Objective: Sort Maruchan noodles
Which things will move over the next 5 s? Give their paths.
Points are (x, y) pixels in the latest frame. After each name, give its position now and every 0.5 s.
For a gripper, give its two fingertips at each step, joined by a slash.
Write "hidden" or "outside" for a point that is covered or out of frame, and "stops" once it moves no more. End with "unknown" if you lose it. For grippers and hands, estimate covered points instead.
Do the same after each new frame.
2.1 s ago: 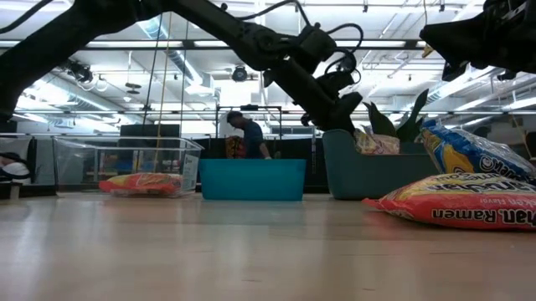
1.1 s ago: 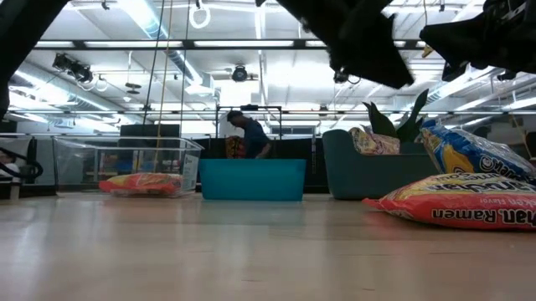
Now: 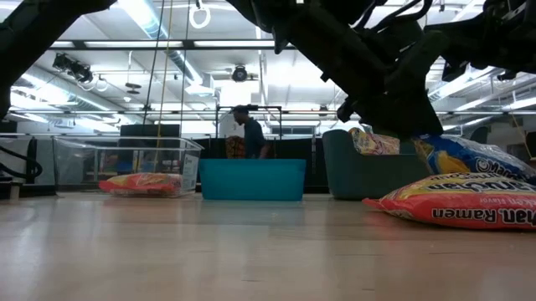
blue Maruchan ramen packet: (475, 162) (403, 144) (327, 122) (265, 114) (251, 122) (239, 130) (229, 144) (232, 156) (244, 163) (248, 169) (250, 174)
robot's left gripper: (424, 136)/(441, 133) (413, 122)/(413, 122) (338, 63)/(338, 63) (277, 76)/(277, 76) (253, 88)/(254, 88) (245, 93)/(245, 93) (234, 115)/(234, 115) (254, 135)/(254, 135) (277, 149)/(277, 149) (272, 151)/(273, 151) (271, 163)/(271, 163)

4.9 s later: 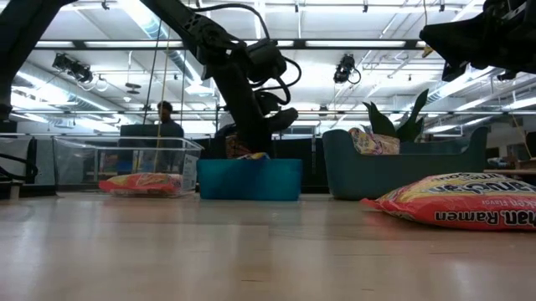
red Maruchan ramen packet: (467, 202) (467, 202) (467, 202) (467, 202) (467, 202) (468, 202) (469, 202) (470, 202) (470, 202) (464, 198) (424, 142)
robot's left gripper: (271, 163)/(272, 163) (269, 152)/(278, 151) (309, 125)/(313, 123) (350, 134)/(357, 128) (403, 148)/(399, 167) (405, 171)/(396, 196) (410, 192)/(399, 220) (412, 197)/(400, 225) (409, 200)/(399, 226) (401, 210)/(401, 211) (388, 69)/(388, 69)

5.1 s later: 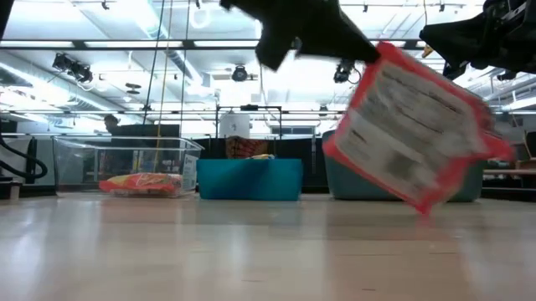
red Maruchan ramen packet: (414, 129) (286, 89) (173, 84) (127, 114) (98, 149) (98, 166) (108, 172) stops
robot's left gripper: (379, 57)/(379, 57) (276, 37)/(276, 37) (176, 46)/(176, 46) (140, 80)/(140, 80) (109, 123)/(109, 124) (147, 140)/(150, 141) (240, 100)/(243, 96) (306, 106)/(309, 101) (422, 106)/(432, 100) (496, 150)/outside (528, 168)/outside

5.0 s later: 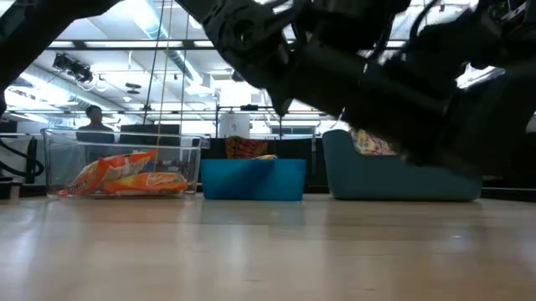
blue Maruchan ramen packet: hidden hidden hidden hidden hidden (481, 144) (384, 111) (309, 91) (286, 122) (283, 138) (279, 154)
robot's left gripper: (528, 168)/outside (531, 190)/outside outside outside (522, 104)/(523, 104) (459, 77)/(459, 77) (364, 49)/(364, 49) (305, 42)/(305, 42) (285, 78)/(285, 79) (275, 116)/(275, 116) (271, 144)/(271, 144)

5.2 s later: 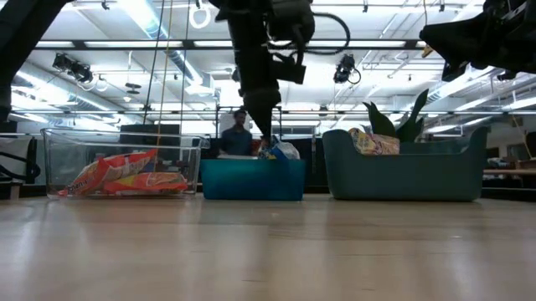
blue Maruchan ramen packet: hidden hidden hidden hidden hidden hidden hidden (394, 119) (342, 113) (255, 104) (248, 140)
robot's left gripper: (268, 136)/(269, 138) (335, 102)/(339, 101) (487, 96)/(508, 90) outside outside outside outside (474, 74)/(474, 74) (303, 44)/(303, 44) (255, 59)/(255, 59) (240, 123)/(240, 123)

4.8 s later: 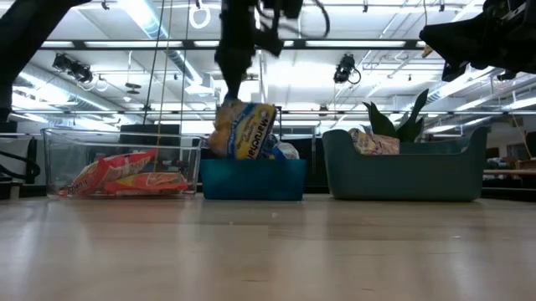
blue Maruchan ramen packet: (278, 161) (281, 163) (283, 163) (295, 162) (296, 162) (295, 162) (290, 163) stops
blue Maruchan ramen packet: (243, 132) (254, 149) (258, 152) stops
small teal plastic bin: (253, 180) (253, 180) (254, 180) (264, 180) stops
robot's left gripper: (235, 97)/(235, 97) (262, 141)/(261, 141) (273, 150)/(273, 152) (284, 139)/(286, 142) (307, 109)/(307, 107) (290, 155)/(287, 156) (288, 164)/(288, 168) (300, 94)/(303, 94) (255, 76)/(256, 75) (183, 62)/(182, 61) (159, 58)/(159, 58)

